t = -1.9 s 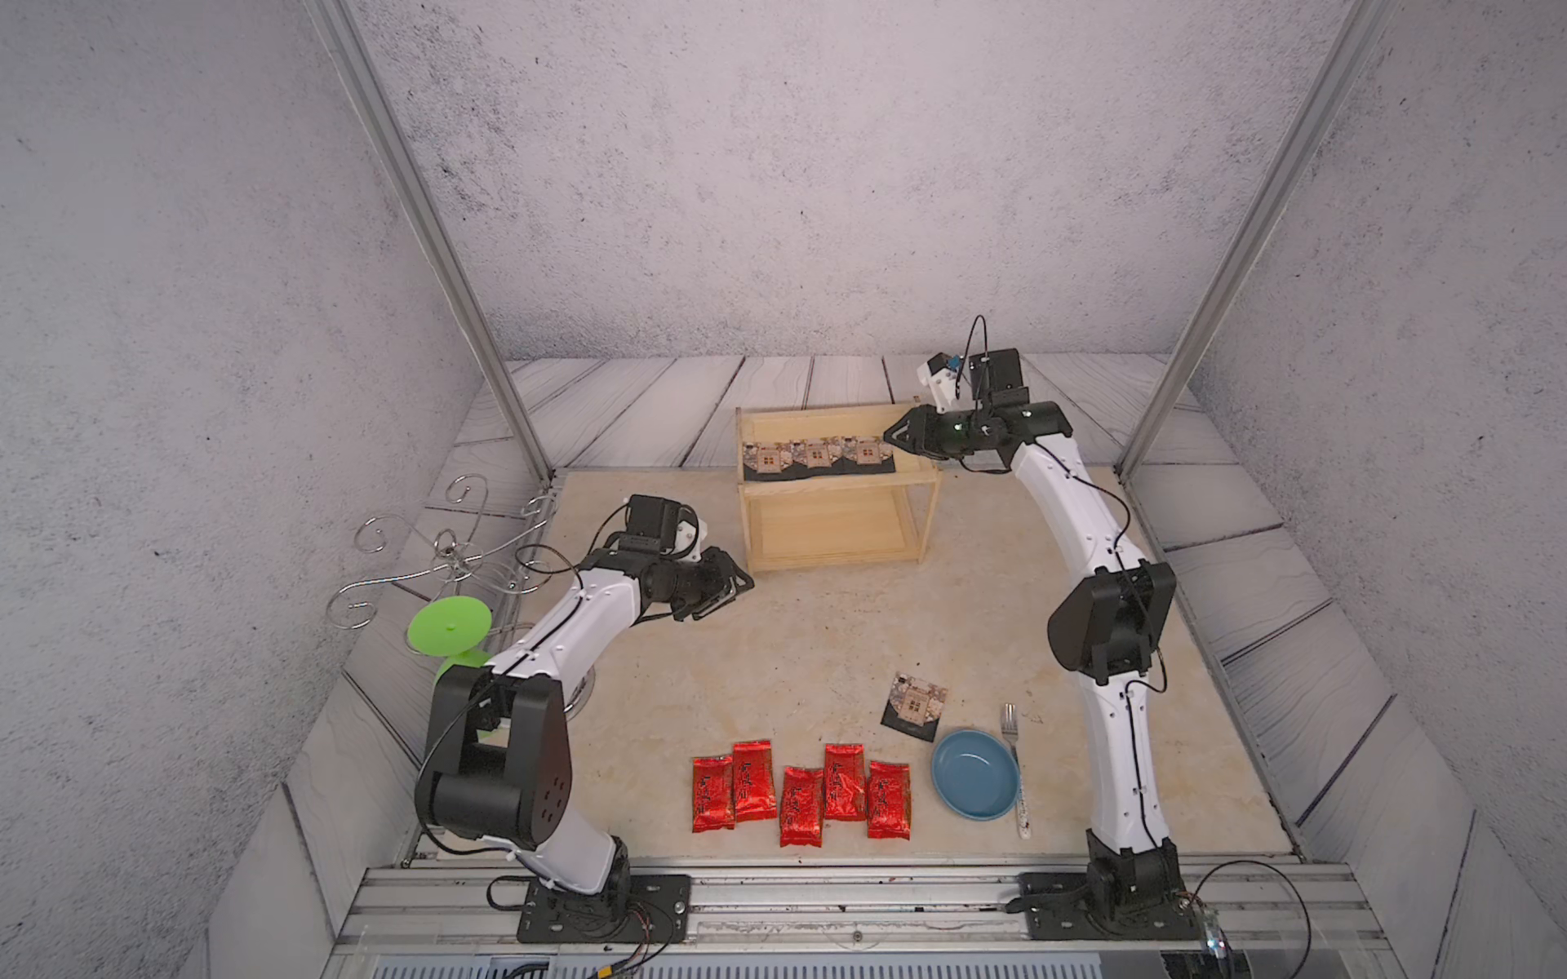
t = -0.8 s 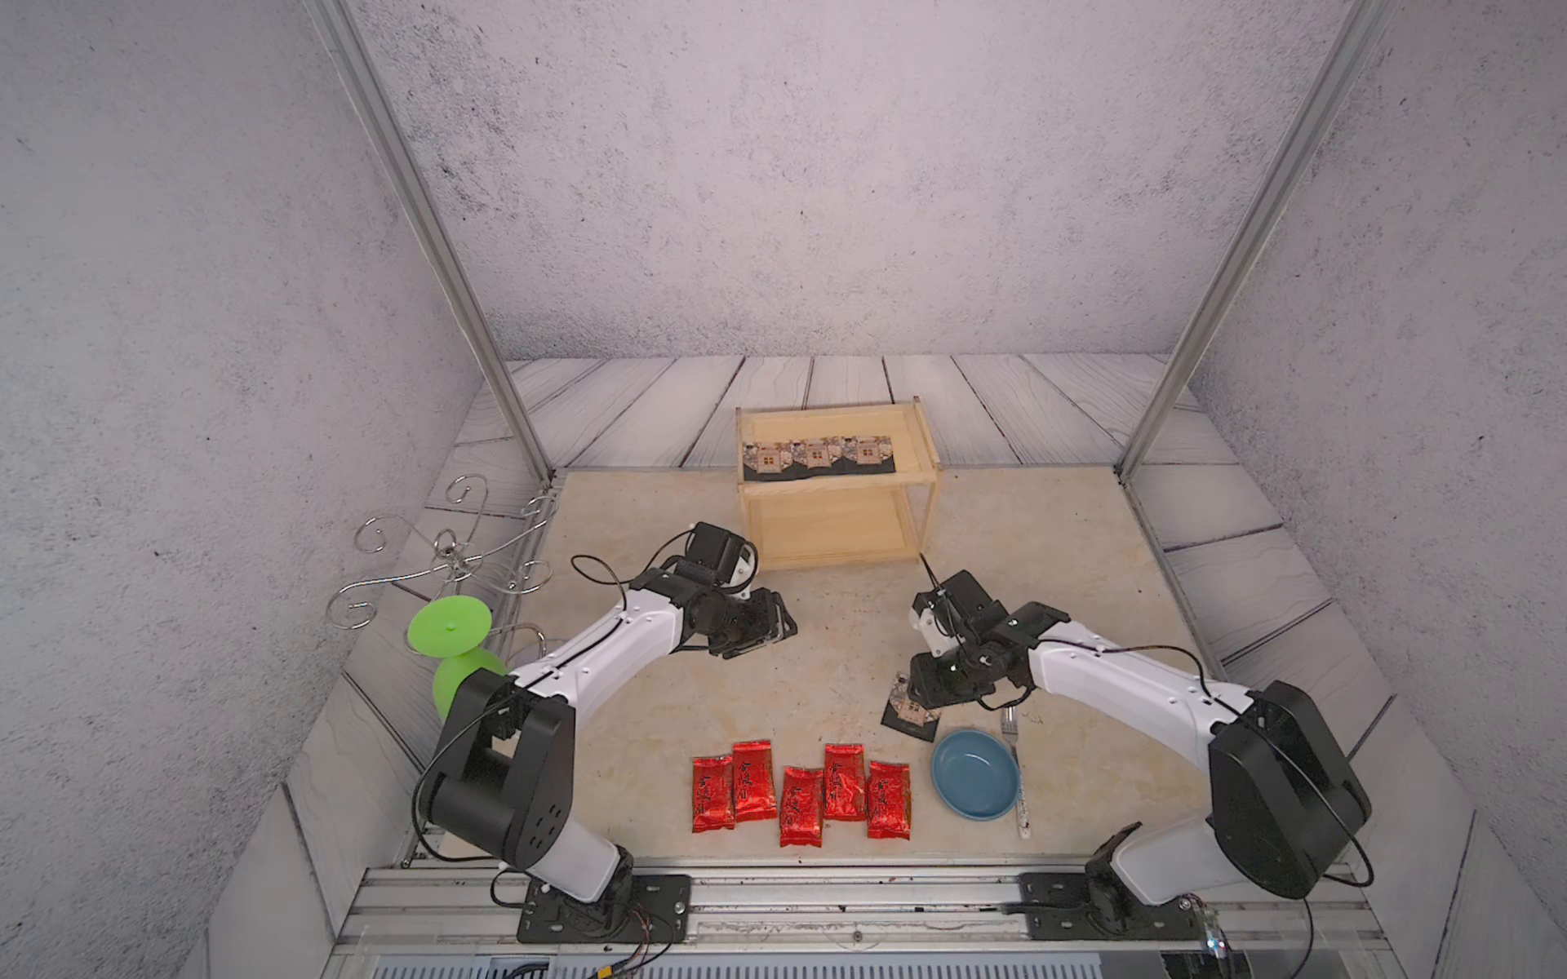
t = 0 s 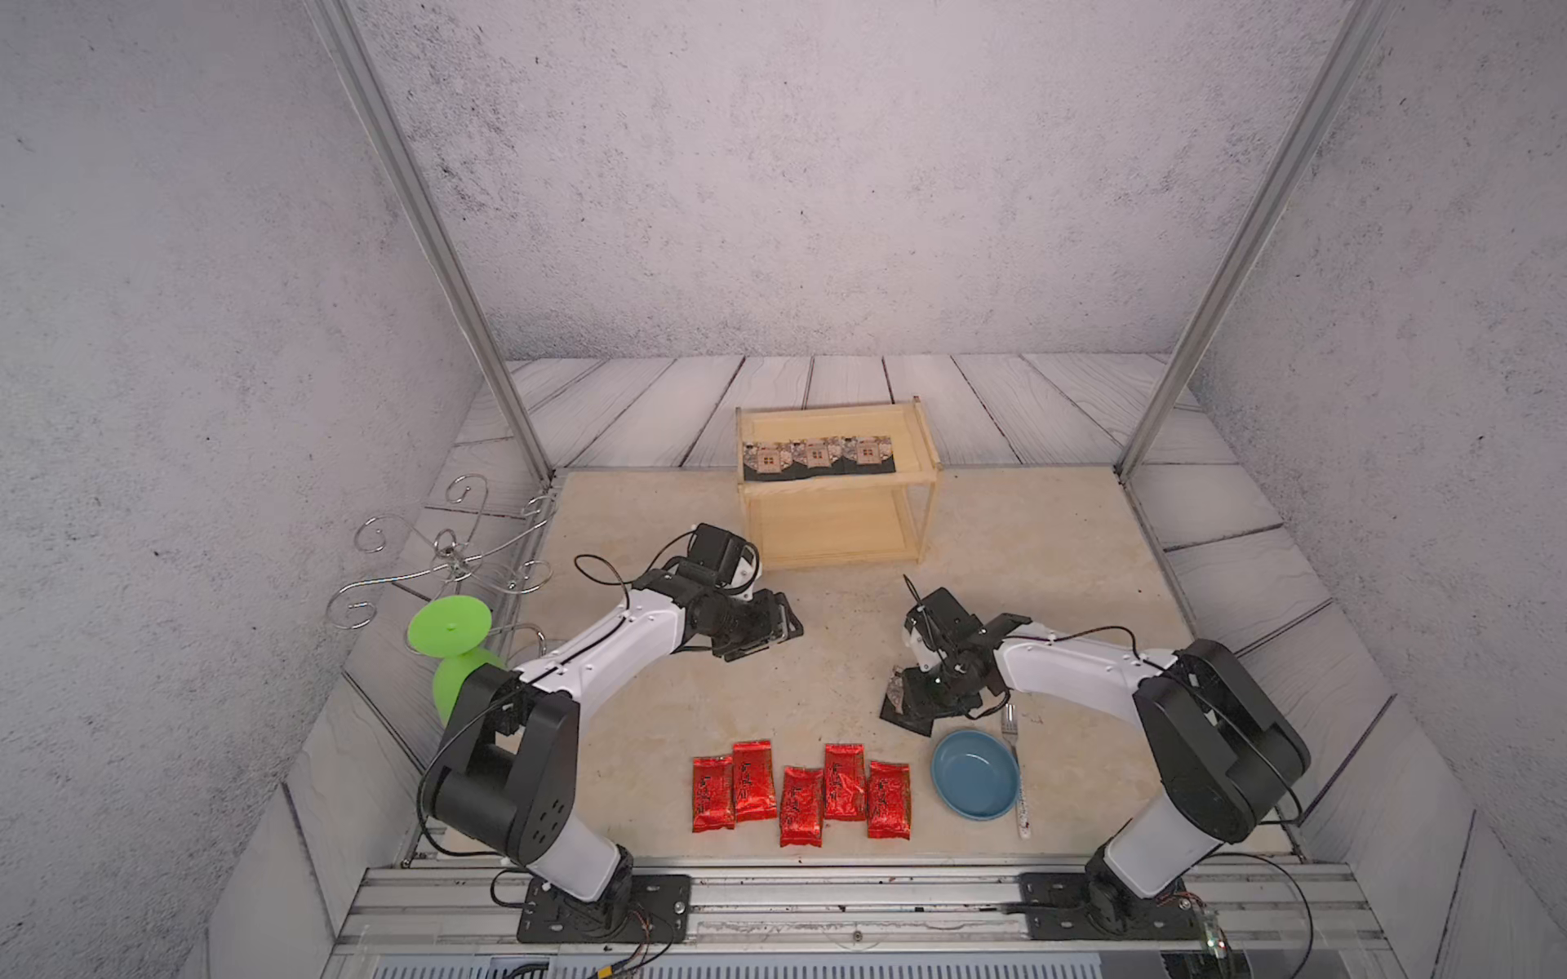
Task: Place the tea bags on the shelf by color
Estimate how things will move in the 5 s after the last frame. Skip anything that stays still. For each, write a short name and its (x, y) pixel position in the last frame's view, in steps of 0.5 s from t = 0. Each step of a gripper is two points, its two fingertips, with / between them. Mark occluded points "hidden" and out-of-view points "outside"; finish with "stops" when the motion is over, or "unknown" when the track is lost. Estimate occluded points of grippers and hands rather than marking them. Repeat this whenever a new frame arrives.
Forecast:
beige and black tea bag: (911, 702) (894, 684) (884, 673) (883, 673) (879, 671) (877, 668) (875, 670) (871, 641) (867, 605) (867, 574) (872, 556)
robot's left gripper: (768, 644)/(802, 631) (778, 662)/(809, 649) (812, 669)/(841, 658) (823, 670)/(851, 660) (837, 675)/(862, 665) (860, 672)/(870, 668) (858, 674)/(859, 674) (855, 651)/(856, 651) (854, 614)/(855, 614) (853, 576)/(854, 576) (858, 564)/(858, 563)
robot's right gripper: (905, 711)/(926, 708) (879, 682)/(899, 678) (892, 648)/(896, 648) (901, 668)/(903, 668) (899, 668)/(900, 668) (897, 665)/(897, 665) (902, 669)/(903, 669) (914, 634)/(916, 635) (920, 609)/(923, 610) (894, 581)/(901, 588) (894, 553)/(900, 563)

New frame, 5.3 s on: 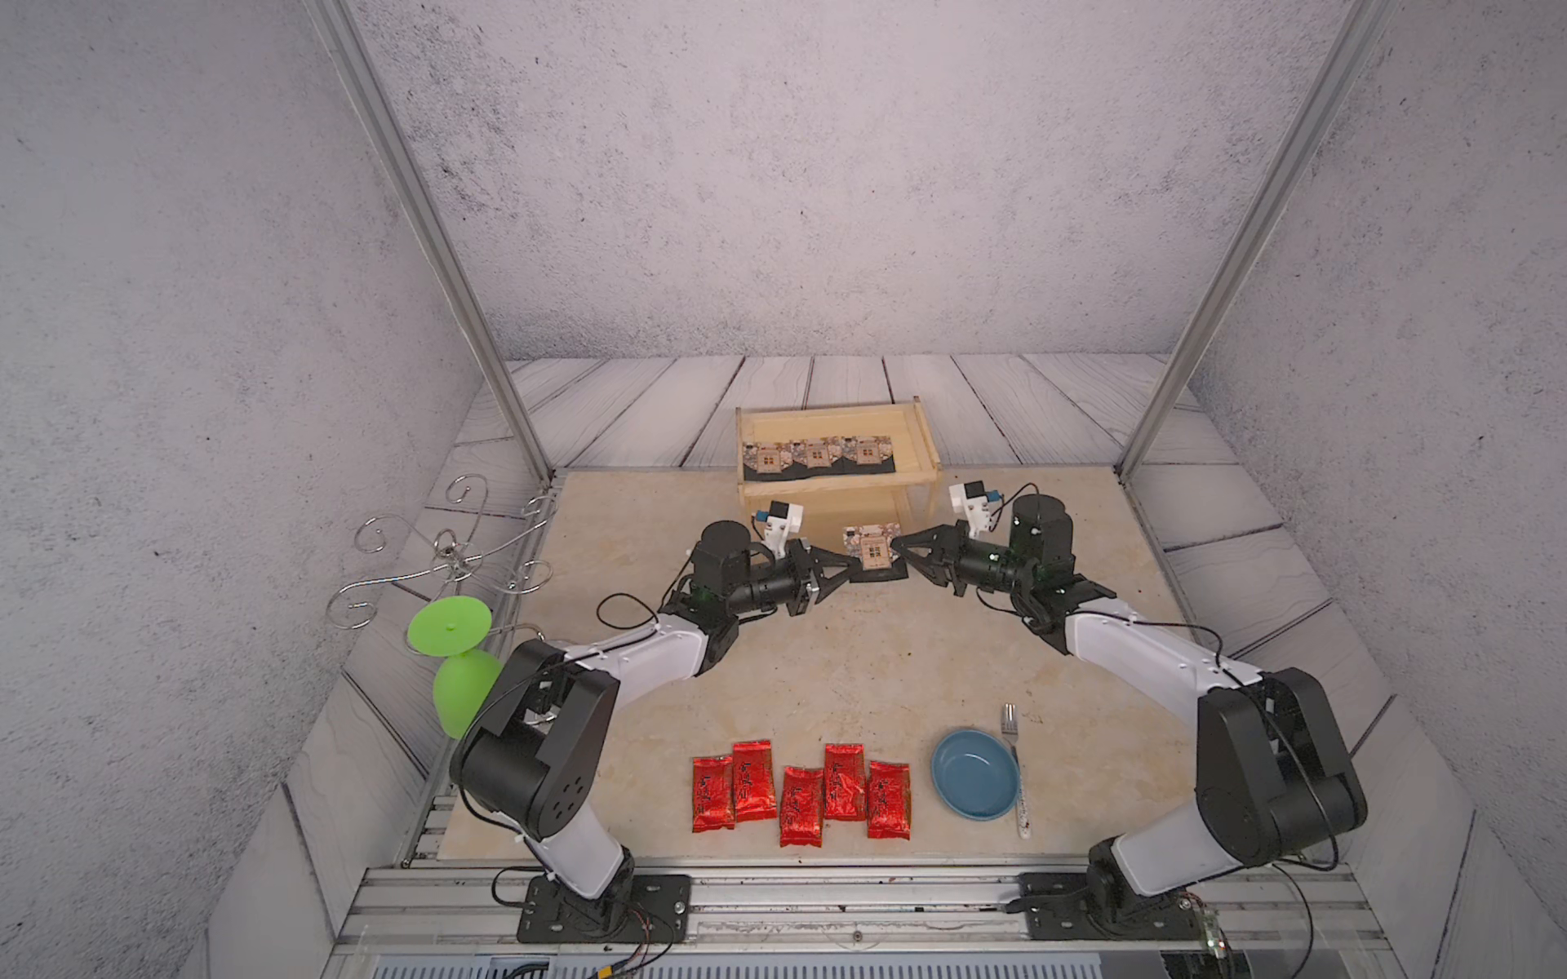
beige and black tea bag: (874, 551) (897, 520) (916, 454) (913, 435) (909, 437) (907, 440) stops
robot's left gripper: (859, 562)/(859, 562) (841, 571)/(850, 553) (811, 569)/(826, 552) (801, 576)/(818, 559) stops
robot's right gripper: (892, 543)/(894, 546) (903, 527)/(903, 527) (935, 434)/(936, 435) (930, 416)/(930, 417) (926, 424)/(926, 424) (921, 421)/(921, 422) (918, 423)/(918, 424) (918, 427)/(921, 430) (922, 426)/(926, 429) stops

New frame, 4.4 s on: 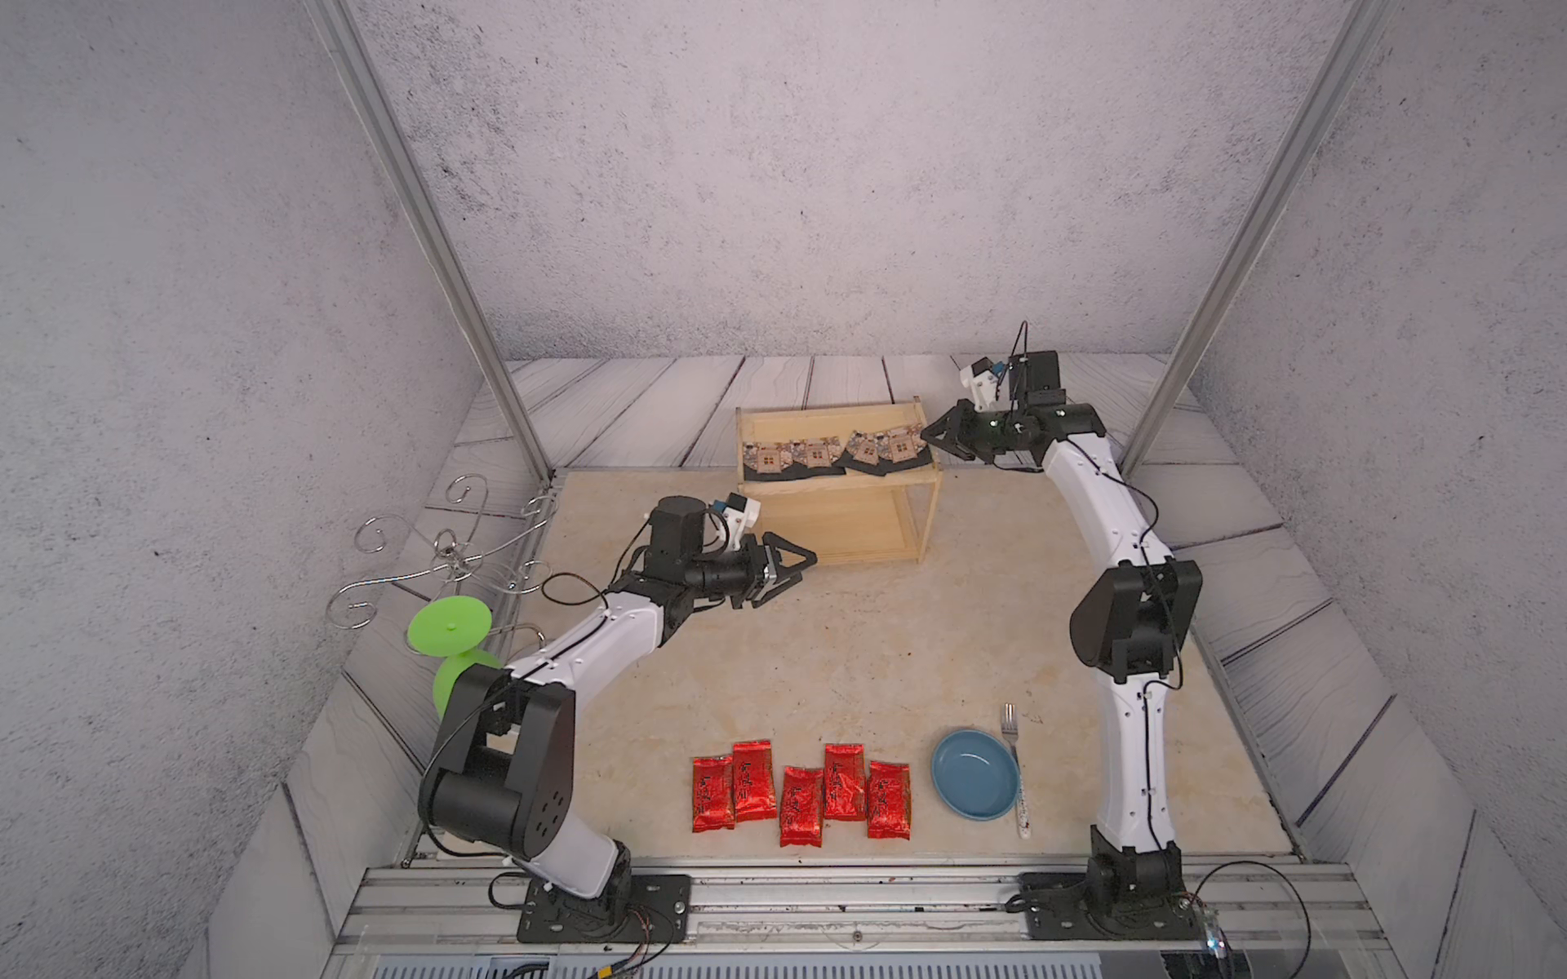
red tea bag: (754, 781) (754, 781) (754, 781) (754, 781) (754, 781) (754, 781) (753, 779) (751, 776) (753, 763) (764, 735) (774, 708)
robot's left gripper: (800, 574)/(814, 556) (800, 572)/(814, 555) (796, 573)/(810, 556) (788, 574)/(802, 556) (761, 601)/(780, 584) (729, 653)/(755, 634) (699, 674)/(727, 650) (693, 683)/(720, 654) (697, 687)/(722, 659) (714, 695)/(734, 668) (722, 673)/(740, 648)
robot's right gripper: (921, 434)/(925, 437) (928, 427)/(935, 431) (899, 442)/(908, 443) (908, 444)/(917, 445) (892, 476)/(906, 476) (850, 659)/(866, 648) (763, 763)/(783, 724) (748, 777)/(772, 725) (751, 750)/(778, 702) (776, 694)/(805, 661) (774, 698)/(782, 690)

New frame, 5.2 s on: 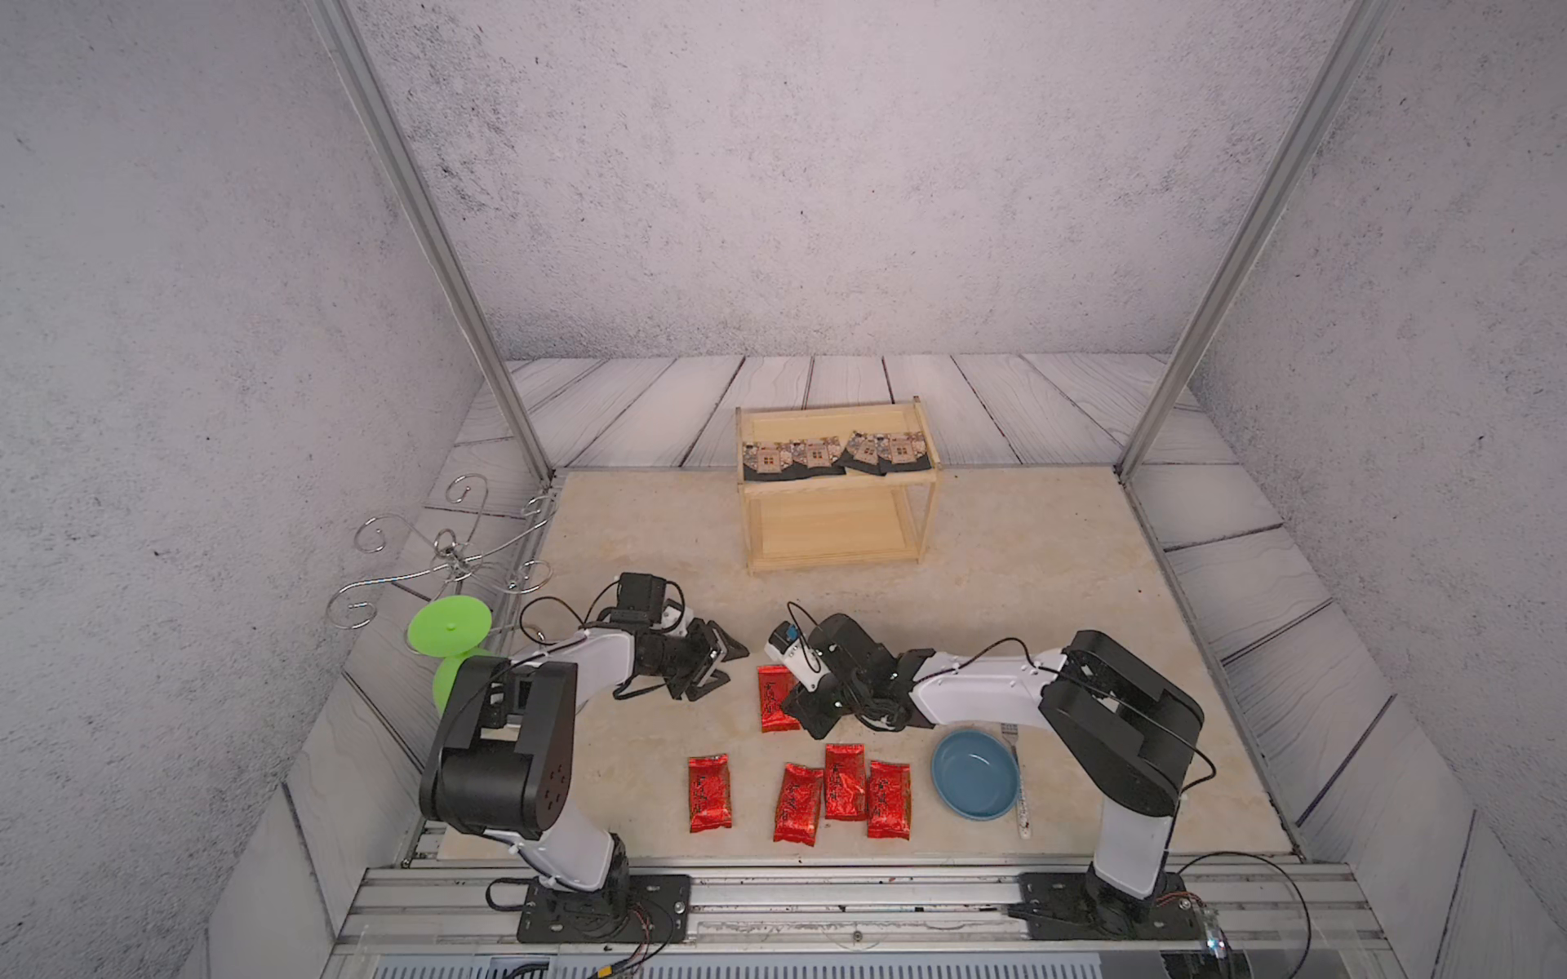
red tea bag: (779, 698) (775, 695) (771, 693) (773, 684) (772, 664) (779, 642) (792, 609) (806, 575) stops
robot's left gripper: (729, 677)/(747, 653) (744, 682)/(763, 658) (755, 680)/(771, 661) (758, 675)/(763, 670) (762, 644)/(763, 642) (764, 625)/(765, 624) (781, 580)/(782, 579) (788, 561)/(788, 560) (787, 555)/(787, 554) (787, 568)/(788, 556) (779, 573)/(780, 564)
robot's right gripper: (781, 710)/(786, 704) (787, 720)/(792, 715) (791, 717)/(795, 713) (795, 714)/(803, 706) (818, 628)/(850, 616) (845, 616)/(873, 612) (835, 590)/(852, 604) (821, 583)/(826, 595) (820, 585)/(820, 585) (819, 590)/(819, 591) (817, 598)/(817, 598)

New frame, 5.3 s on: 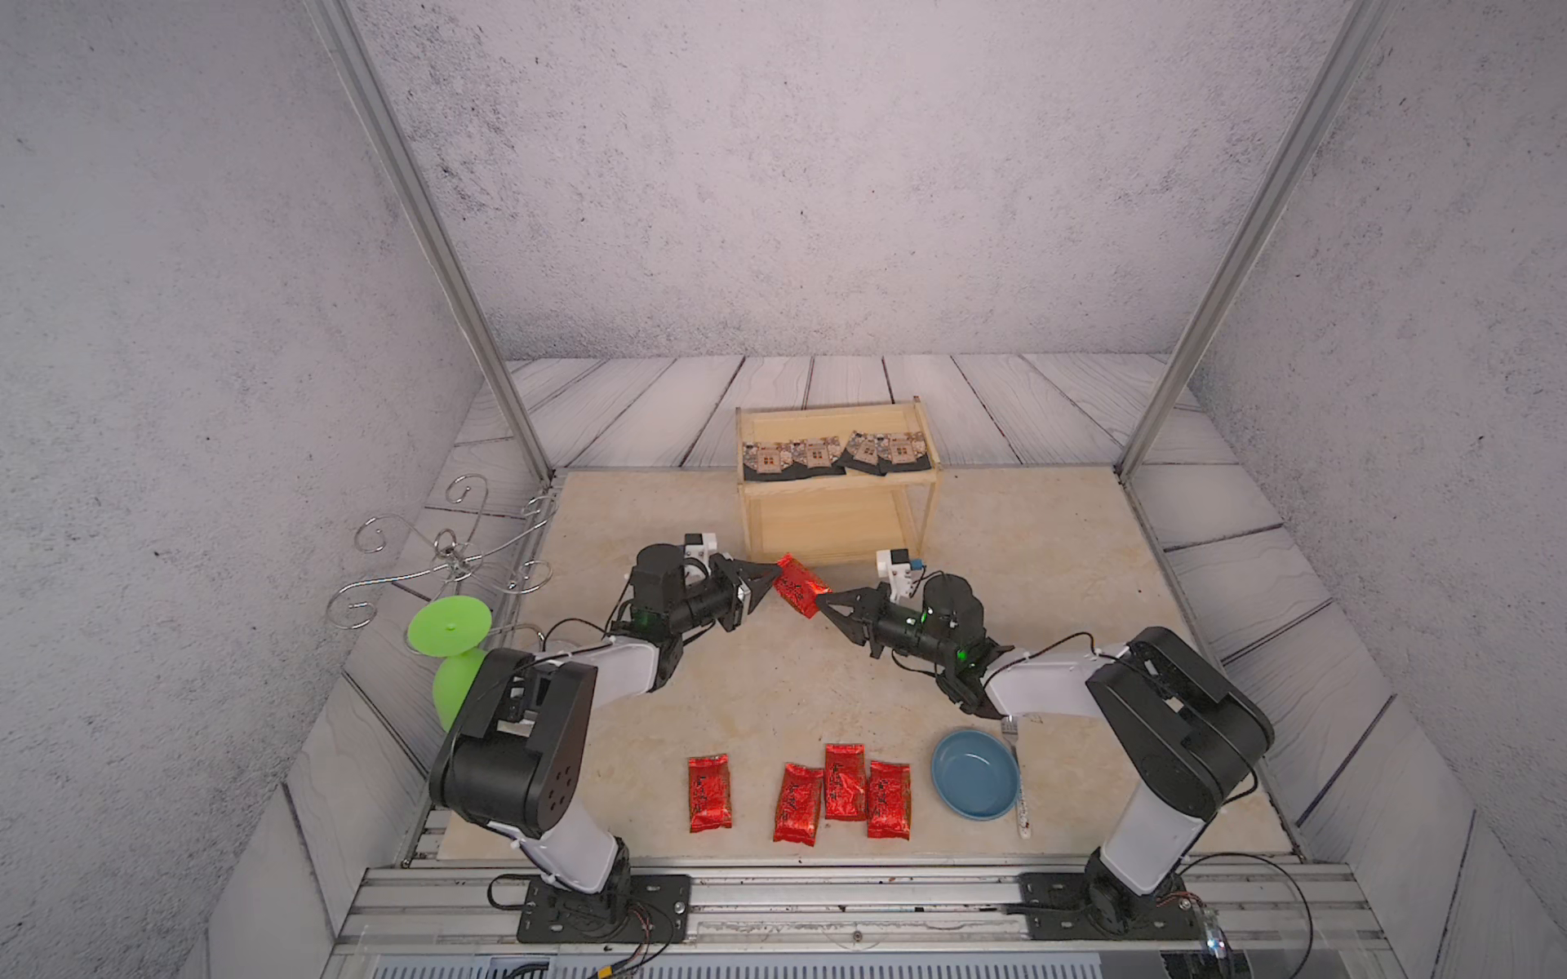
red tea bag: (801, 585) (796, 590) (798, 563) (791, 534) (778, 528) (773, 534) stops
robot's left gripper: (777, 570)/(778, 567) (764, 577)/(768, 562) (709, 595)/(729, 570) (697, 623)/(716, 596) (698, 623)/(717, 598) (696, 624)/(714, 599) (698, 627)/(715, 602) (699, 622)/(715, 597) (697, 621)/(713, 596) (687, 632)/(705, 606) (691, 642)/(711, 616)
robot's right gripper: (817, 600)/(818, 601) (817, 605)/(818, 606) (814, 574)/(814, 575) (797, 545)/(797, 546) (782, 543)/(782, 543) (777, 544)/(777, 544) (767, 551)/(771, 558) (762, 552)/(769, 563) (769, 581)/(781, 595) (760, 660)/(778, 650) (813, 795)/(829, 751)

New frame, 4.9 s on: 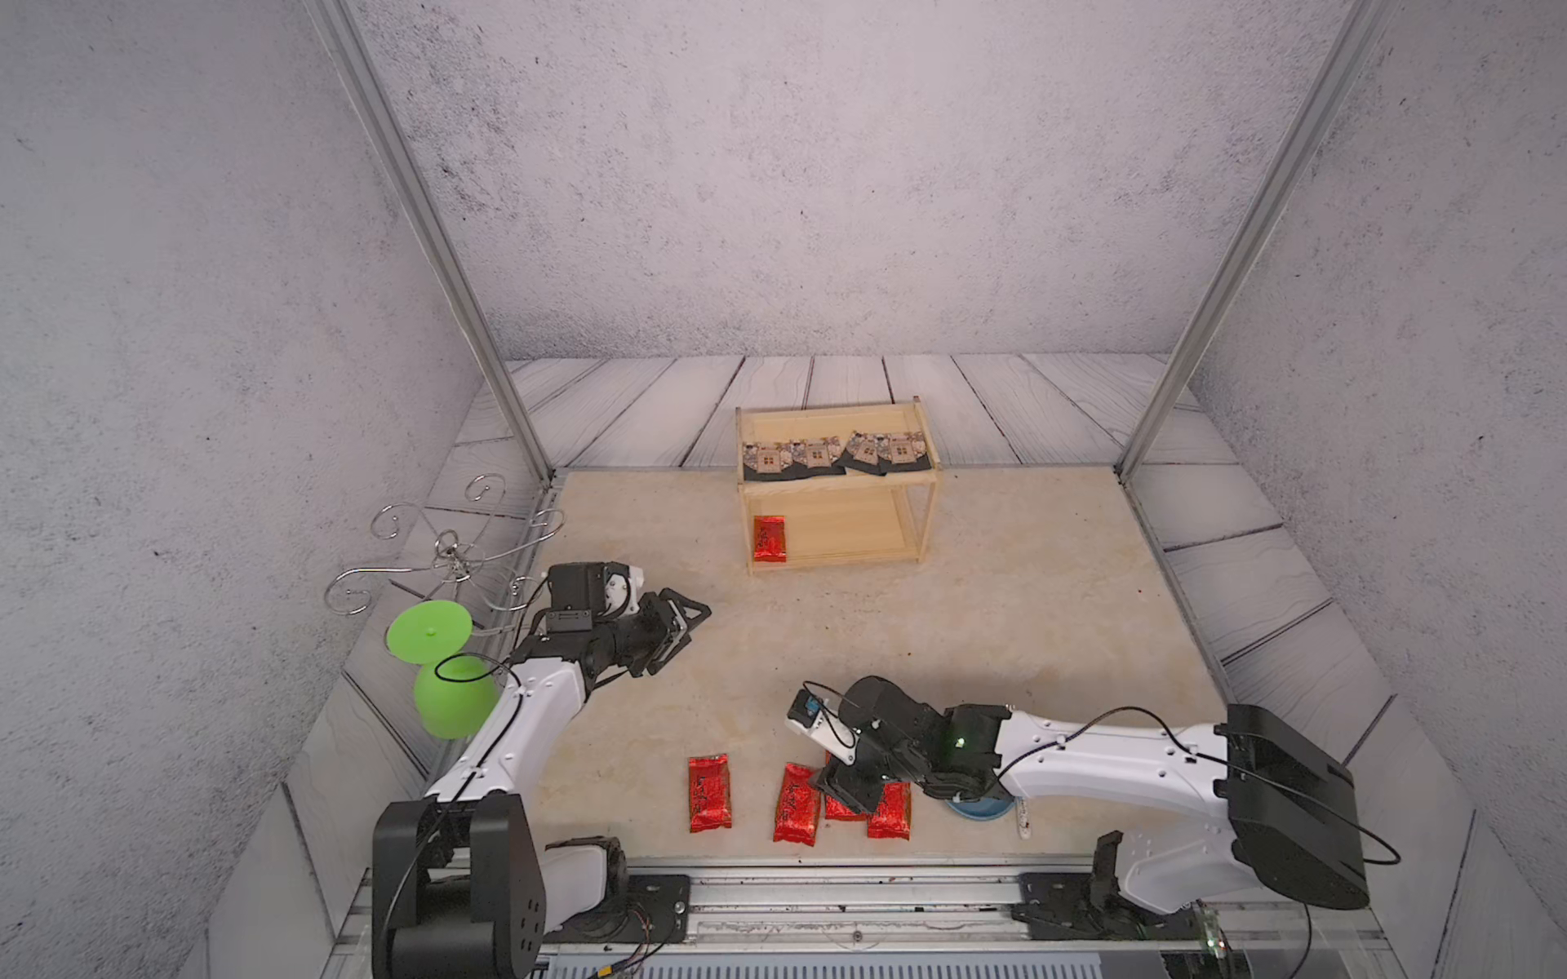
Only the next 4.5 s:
red tea bag: (798, 803) (796, 801) (798, 773) (802, 726) stops
robot's left gripper: (688, 637)/(708, 611) (701, 657)/(722, 631) (702, 669)/(723, 642) (715, 681)/(734, 654) (733, 687)/(752, 661) (747, 687)/(767, 661) (752, 683)/(769, 658) (757, 698)/(773, 677) stops
robot's right gripper: (810, 784)/(827, 745) (805, 829)/(819, 775) (802, 788)/(819, 738) (812, 714)/(837, 675) (809, 731)/(836, 699) (822, 734)/(849, 703) (829, 720)/(854, 694) (815, 723)/(828, 709) stops

